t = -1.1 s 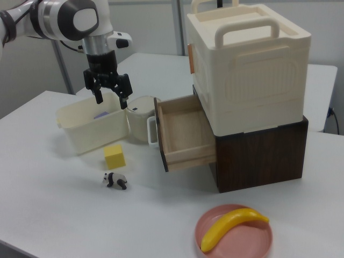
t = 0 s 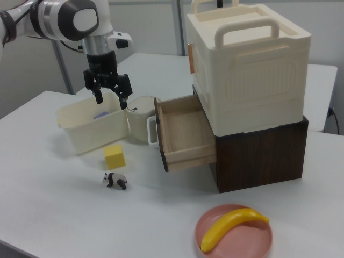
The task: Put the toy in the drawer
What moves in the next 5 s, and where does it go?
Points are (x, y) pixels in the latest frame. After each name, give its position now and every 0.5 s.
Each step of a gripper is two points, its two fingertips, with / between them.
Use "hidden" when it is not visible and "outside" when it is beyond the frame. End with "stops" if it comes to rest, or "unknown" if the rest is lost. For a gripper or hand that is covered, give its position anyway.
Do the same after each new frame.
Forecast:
panda toy: (115, 181) (115, 181) (115, 181) (115, 181) (115, 181) (115, 181) (115, 181) (115, 181) (115, 178) (115, 171) (117, 161)
gripper: (125, 108)/(103, 104) (125, 109)/(103, 104) (124, 110)/(102, 105) (124, 110)/(102, 105) (124, 117)/(100, 114) (110, 144)/(87, 141) (110, 164)/(104, 153) (117, 175)/(115, 161) (114, 184)/(113, 170) (114, 183)/(113, 176) (113, 168)/(111, 162)

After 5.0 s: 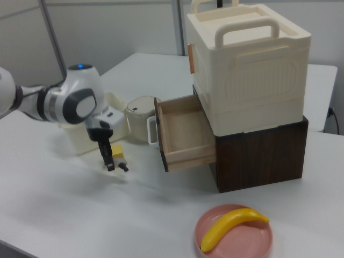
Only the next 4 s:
panda toy: (116, 164) (126, 130) (137, 99) (156, 110) (175, 122) (179, 124) stops
gripper: (113, 170)/(111, 164) (110, 125)/(108, 119) (135, 104)/(133, 97) (166, 108)/(163, 102) (175, 122)/(172, 115) (179, 123)/(173, 111) (153, 107)/(144, 95) (117, 105)/(98, 98) (122, 106)/(101, 100)

